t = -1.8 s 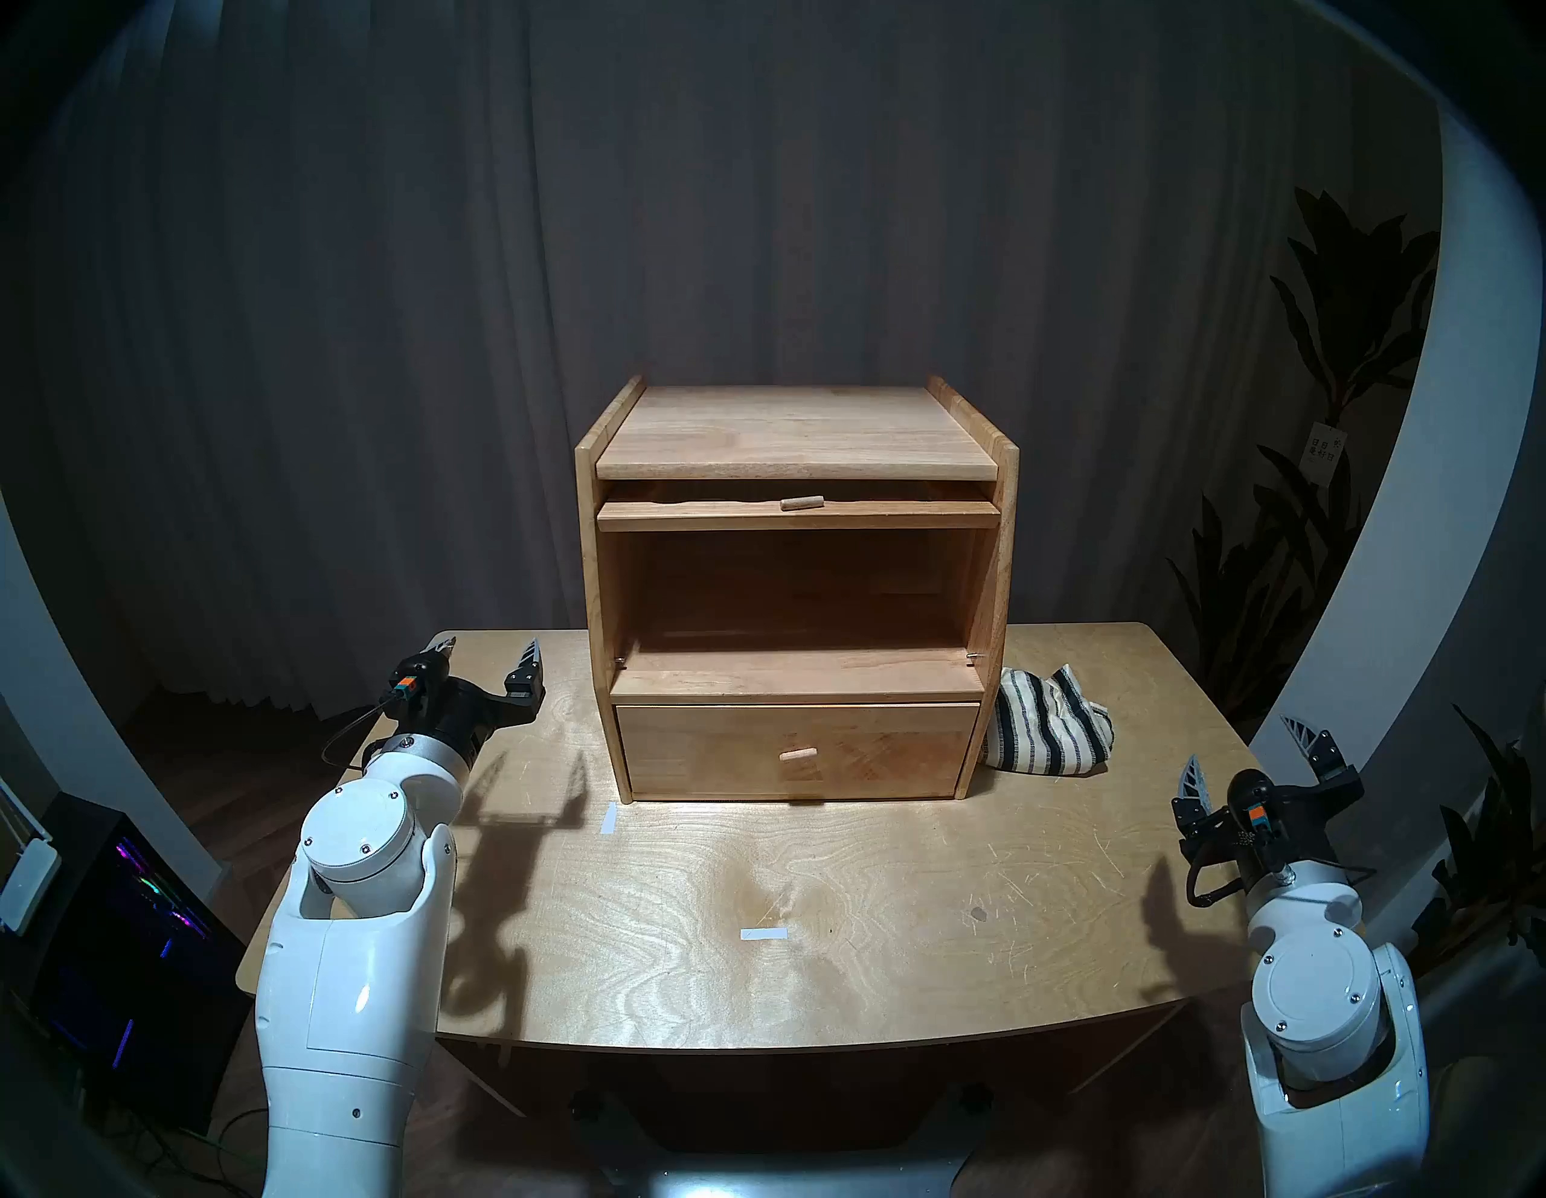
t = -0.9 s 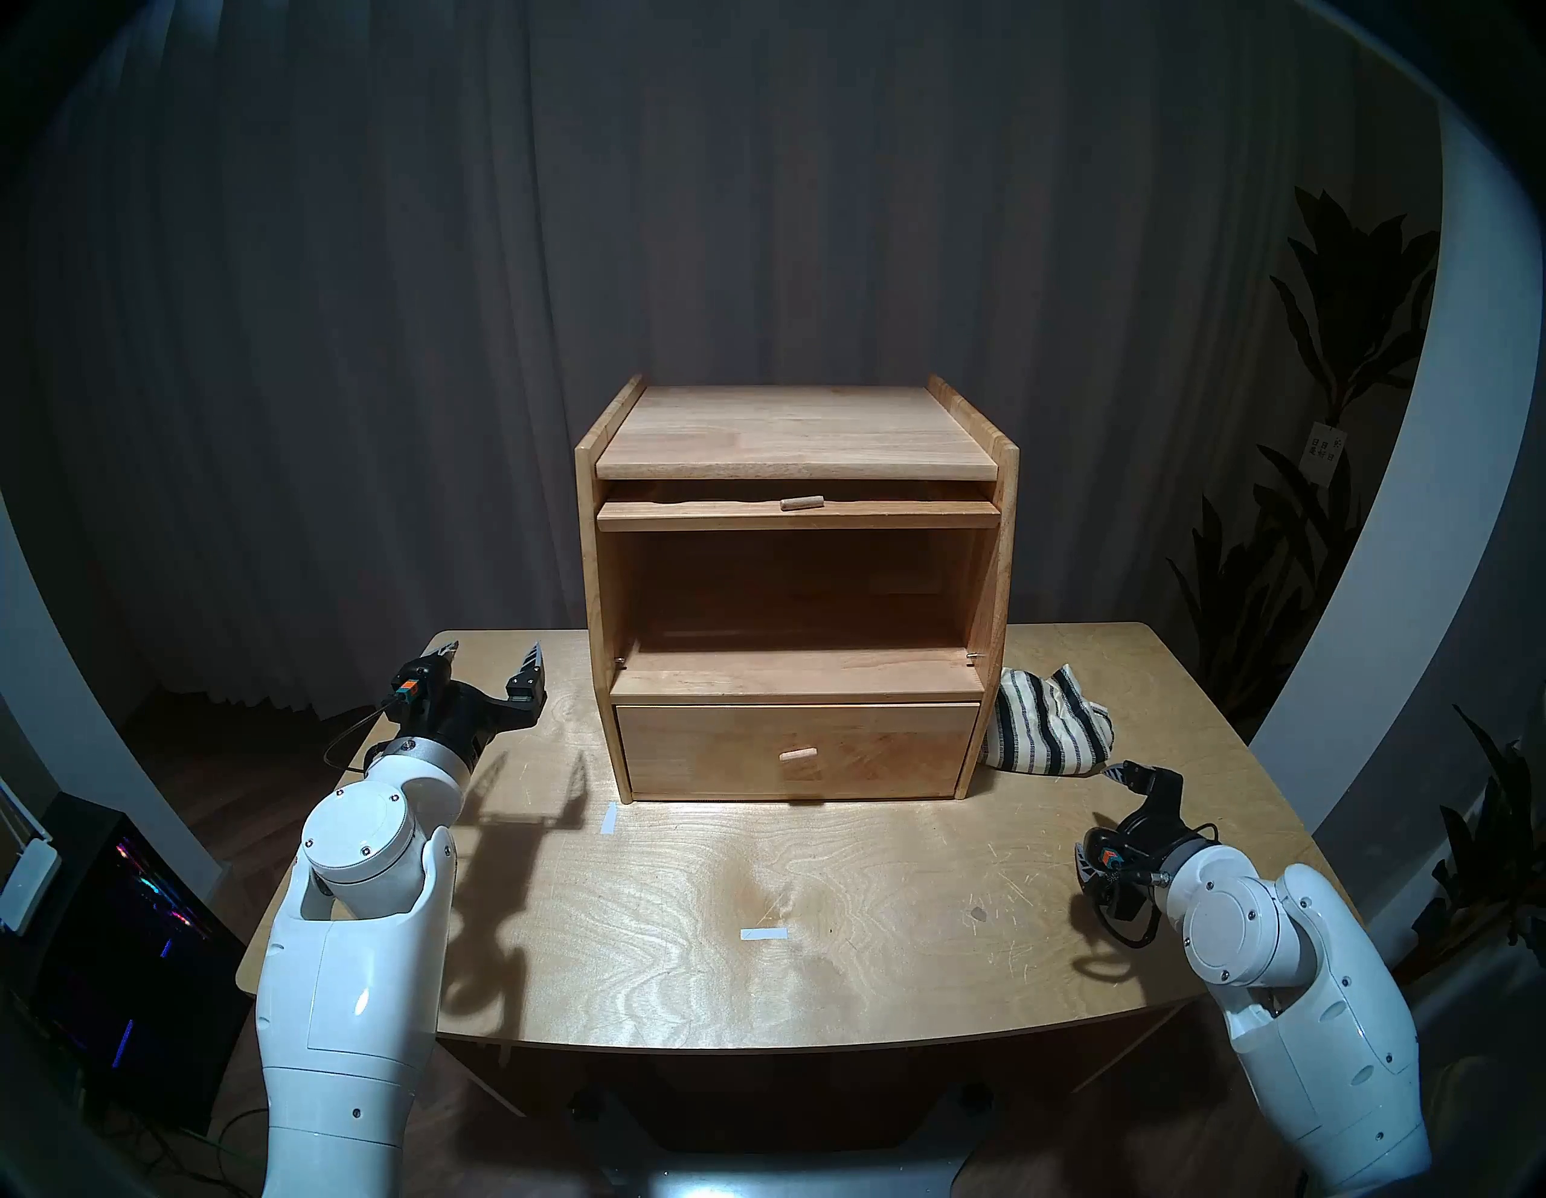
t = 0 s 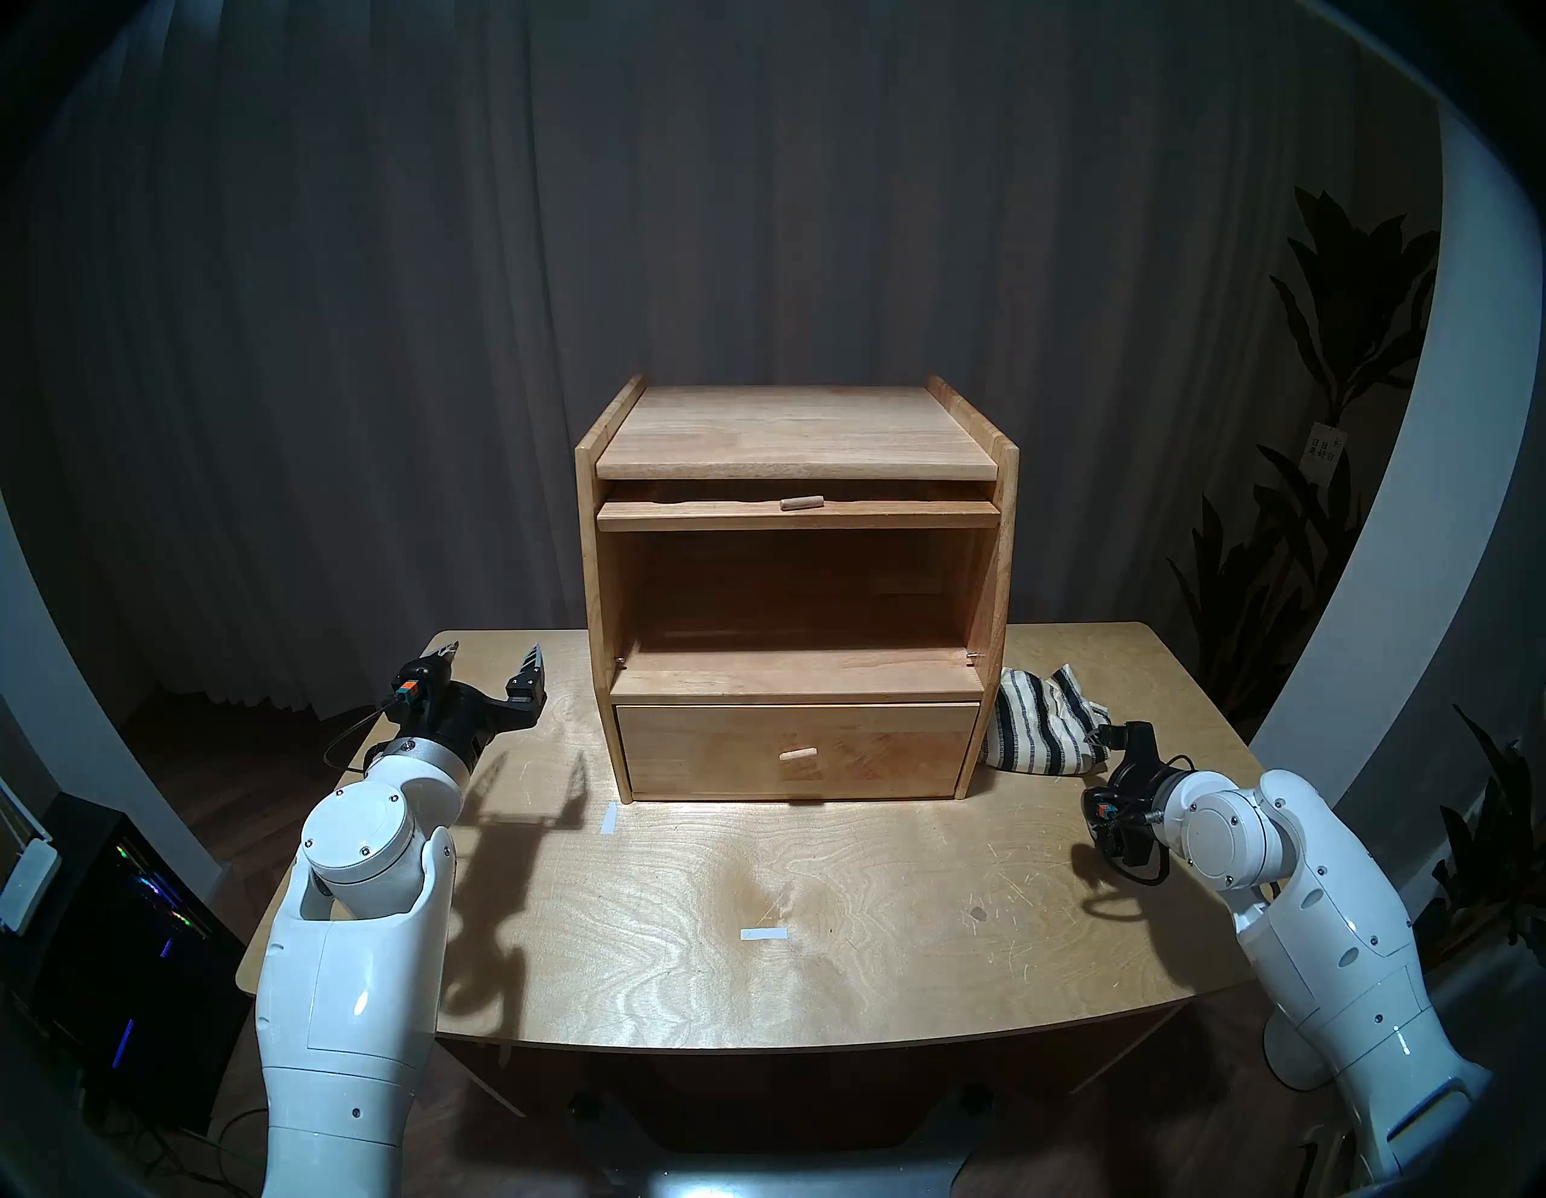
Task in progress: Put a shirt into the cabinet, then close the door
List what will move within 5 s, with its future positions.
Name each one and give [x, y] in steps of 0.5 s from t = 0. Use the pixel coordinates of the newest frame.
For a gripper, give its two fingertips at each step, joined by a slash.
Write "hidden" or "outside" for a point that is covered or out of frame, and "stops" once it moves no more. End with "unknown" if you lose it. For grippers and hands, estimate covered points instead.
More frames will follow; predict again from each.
black and white striped shirt: [1046, 725] [1041, 722] [1036, 708] [1039, 657] [1041, 606] [1048, 553] [1072, 496] [1088, 450] [1070, 446] [1012, 525] [932, 632]
robot's right gripper: [1083, 743]/[1082, 808] [1055, 715]/[1049, 774] [1048, 737]/[1048, 740] [1048, 707]/[1046, 710] [1060, 629]/[1058, 631] [1059, 556]/[1056, 558] [1110, 490]/[1107, 492] [1142, 445]/[1138, 447] [1150, 433]/[1145, 435] [1081, 542]/[1077, 543] [989, 631]/[987, 631]

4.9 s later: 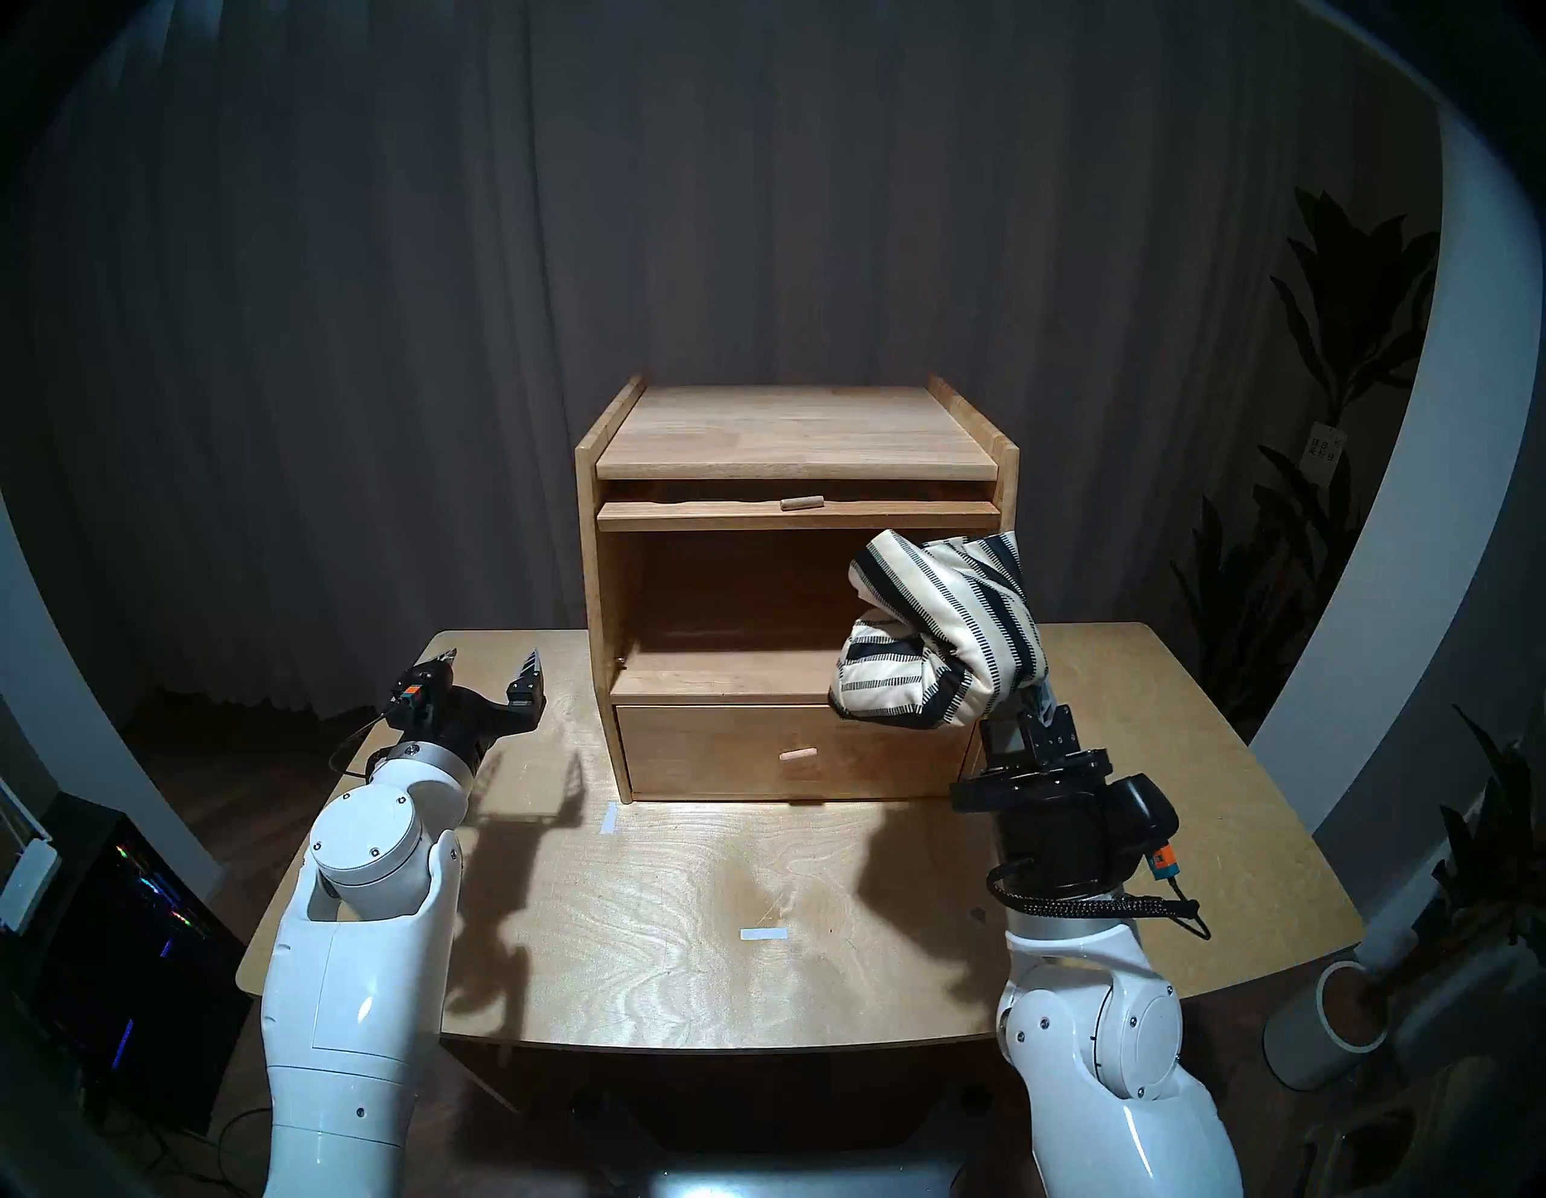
black and white striped shirt: [940, 633] [902, 631] [863, 629] [836, 627] [825, 623] [824, 607] [828, 577] [800, 568] [781, 562] stops
robot's right gripper: [1003, 635]/[1000, 635] [935, 638]/[932, 637] [897, 629]/[894, 628] [905, 608]/[902, 607] [847, 614]/[844, 614] [865, 577]/[862, 578] [858, 552]/[855, 552] [826, 544]/[823, 544] [825, 538]/[822, 539] [862, 512]/[798, 519] [849, 562]/[784, 569]

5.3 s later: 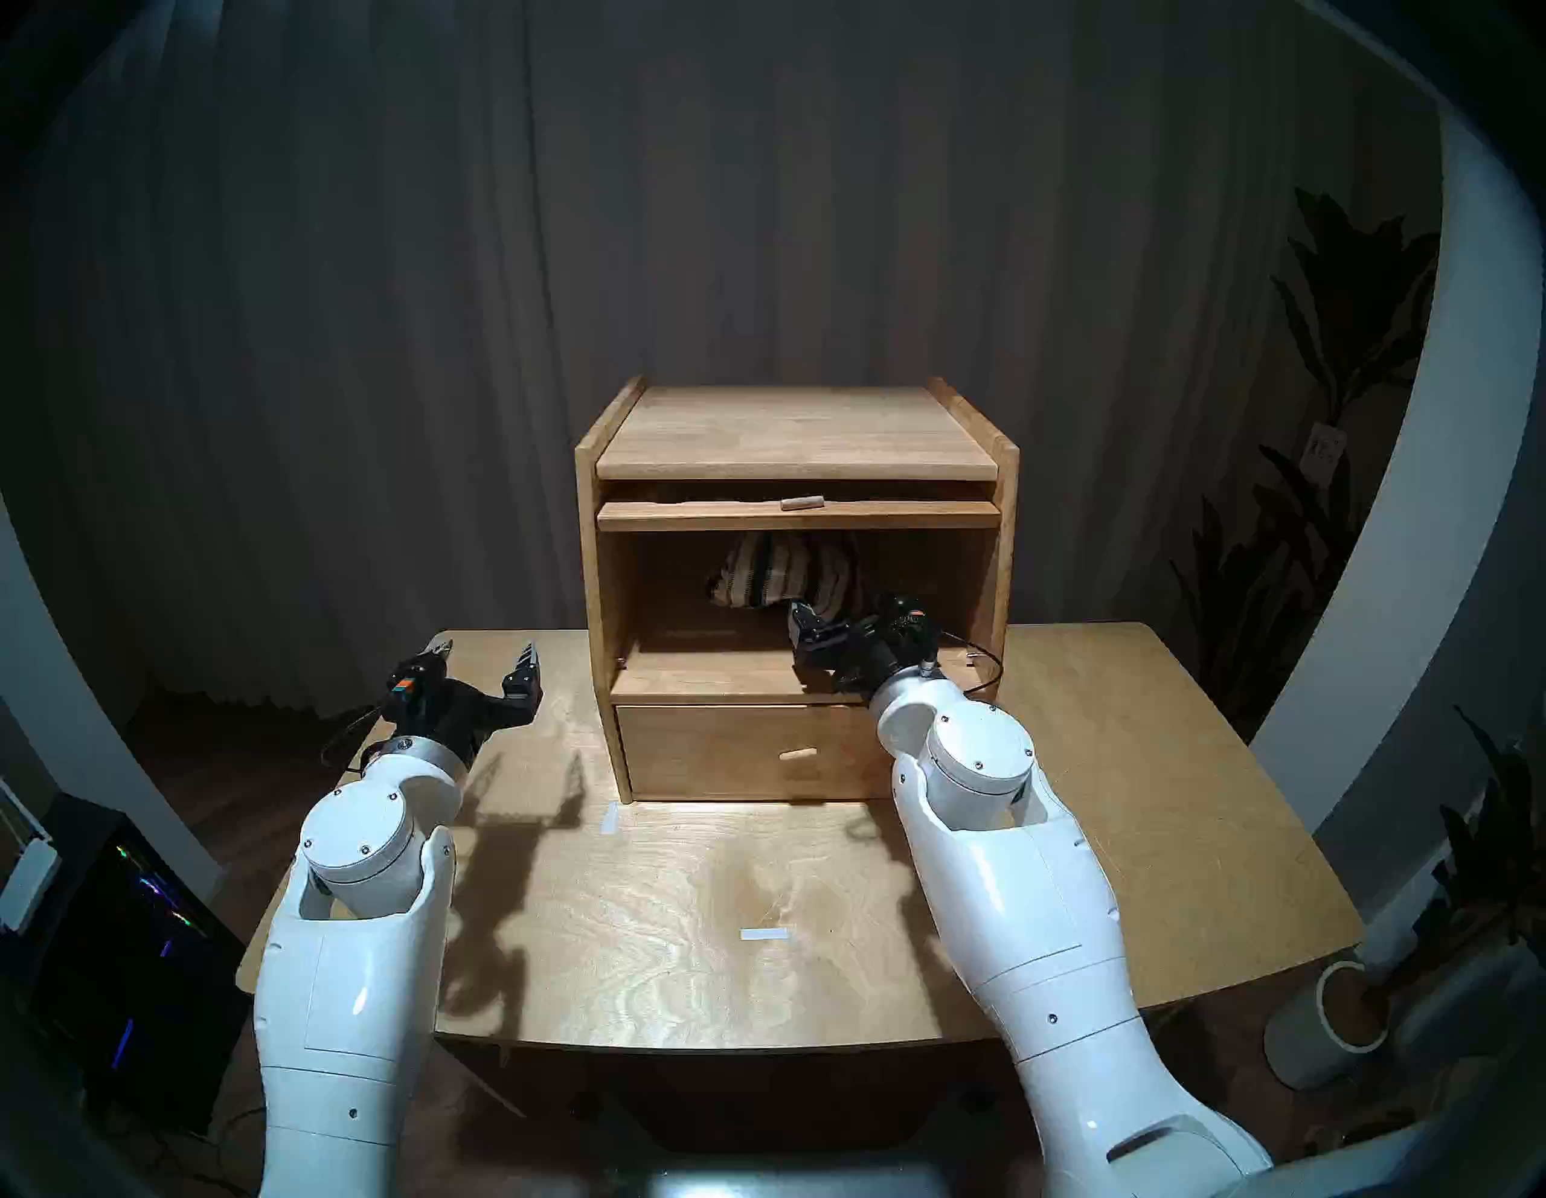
robot's right gripper: [859, 582]/[795, 588] [861, 611]/[797, 615] [863, 589]/[861, 589] [832, 594]/[830, 594] [802, 579]/[800, 580] [850, 591]/[795, 604] [846, 631]/[792, 651] [873, 602]/[823, 633] [788, 579]/[742, 629] [823, 366]/[766, 431] [1099, 260]/[1014, 312]

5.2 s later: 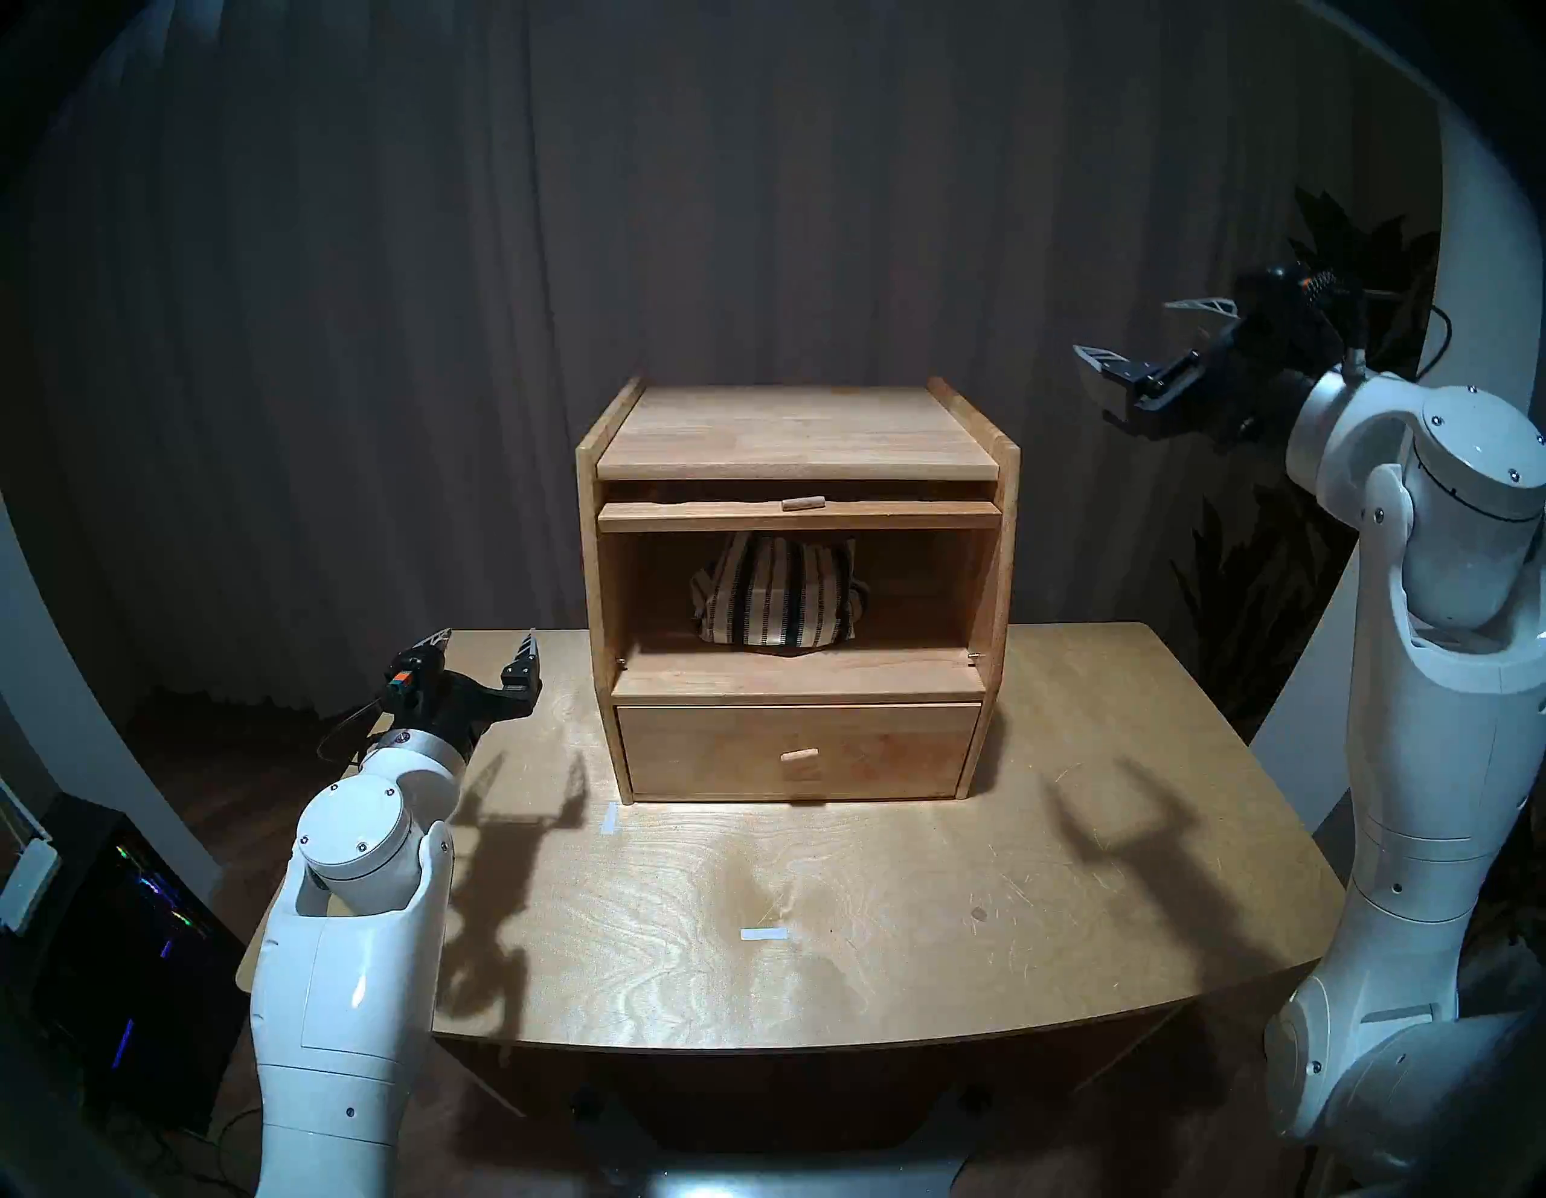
robot's left gripper: [455, 632]/[526, 634] [447, 628]/[521, 634] [400, 618]/[475, 624] [437, 591]/[513, 597] [429, 518]/[517, 540] [458, 491]/[556, 546] [555, 522]/[636, 606] [597, 526]/[655, 612] [644, 506]/[683, 589] [699, 491]/[722, 567] [704, 477]/[711, 542]
robot's right gripper: [1169, 307]/[1084, 347] [1282, 526]/[1207, 534] [1252, 645]/[1181, 651] [1223, 616]/[1153, 628] [1213, 593]/[1144, 607] [1207, 577]/[1138, 591] [1212, 561]/[1142, 573] [1217, 550]/[1146, 561] [1220, 543]/[1149, 553] stops

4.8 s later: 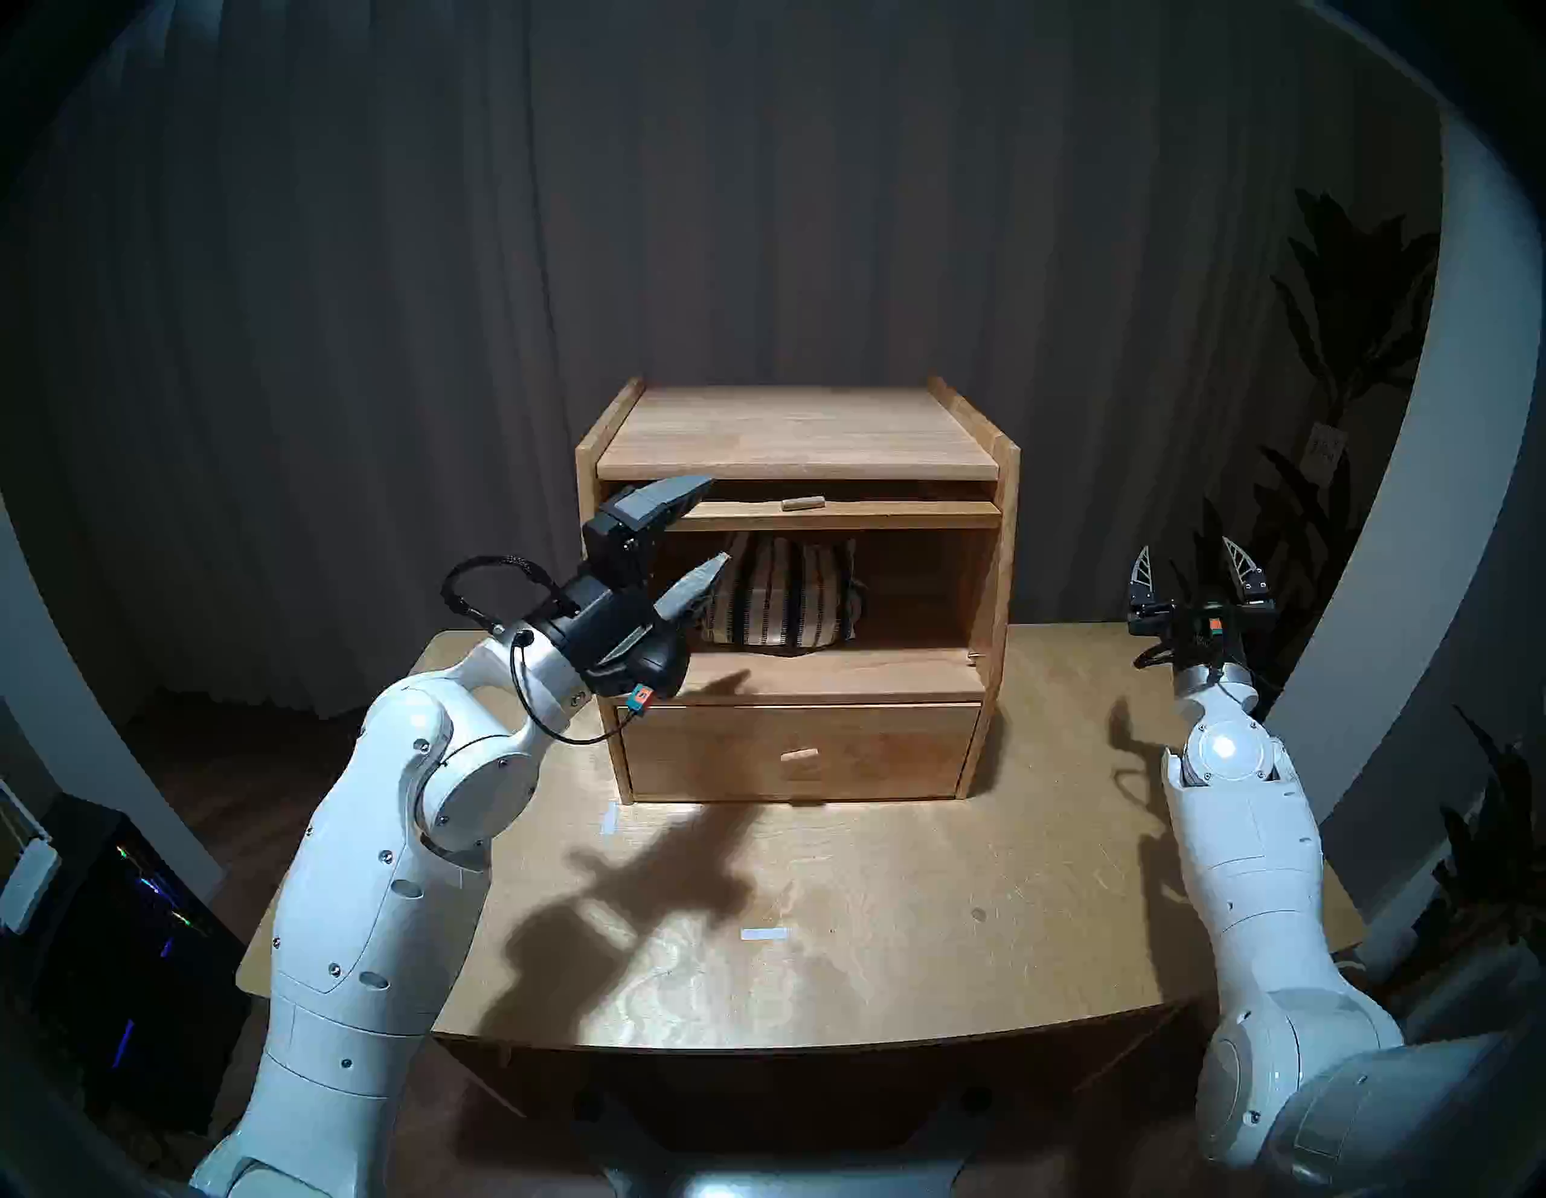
robot's left gripper: [711, 482]/[722, 551] [689, 458]/[714, 527] [668, 513]/[711, 586] [657, 481]/[720, 555] [677, 525]/[716, 596] [667, 508]/[696, 575] [649, 513]/[683, 582] [680, 492]/[700, 567] [668, 497]/[680, 571] [682, 495]/[692, 566] [690, 488]/[697, 556]

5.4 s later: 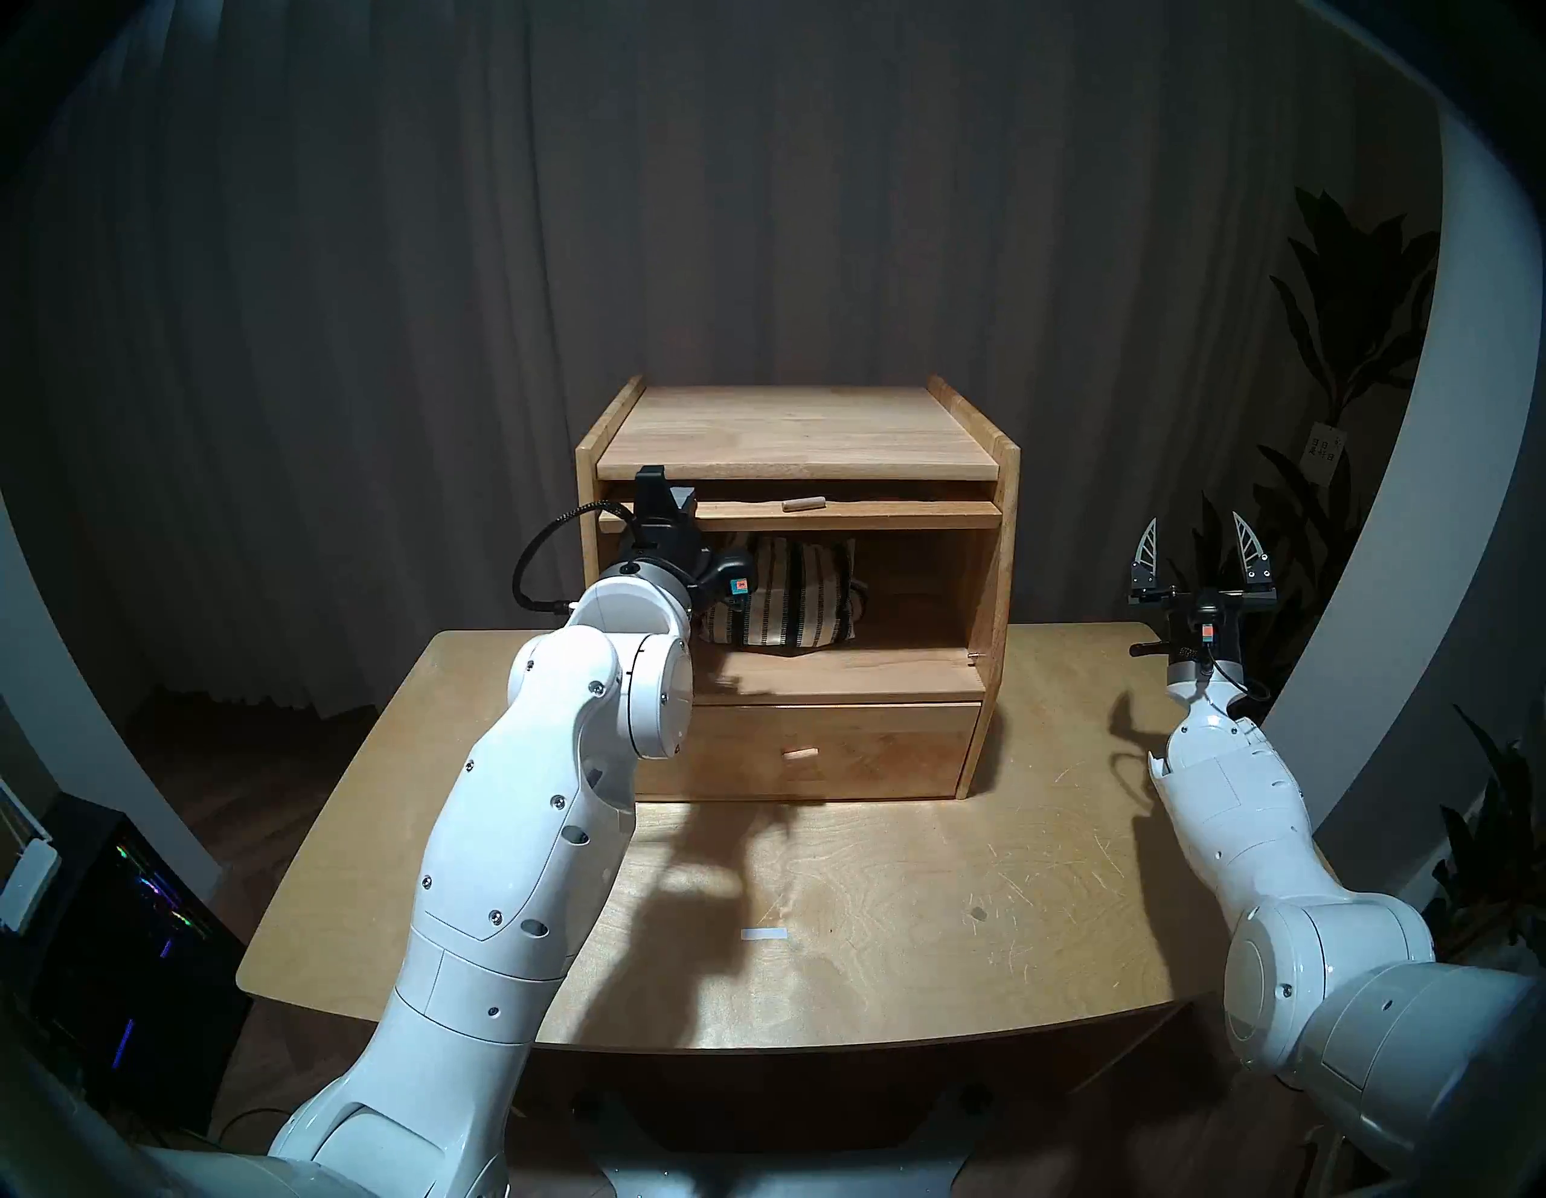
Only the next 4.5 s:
robot's left gripper: [689, 477]/[694, 510] [691, 500]/[694, 514] [684, 516]/[684, 519] [698, 519]/[699, 522] [679, 474]/[694, 551] [715, 474]/[719, 516] [713, 458]/[718, 510] [716, 518]/[720, 555] [713, 562]/[716, 600] [708, 512]/[717, 576]

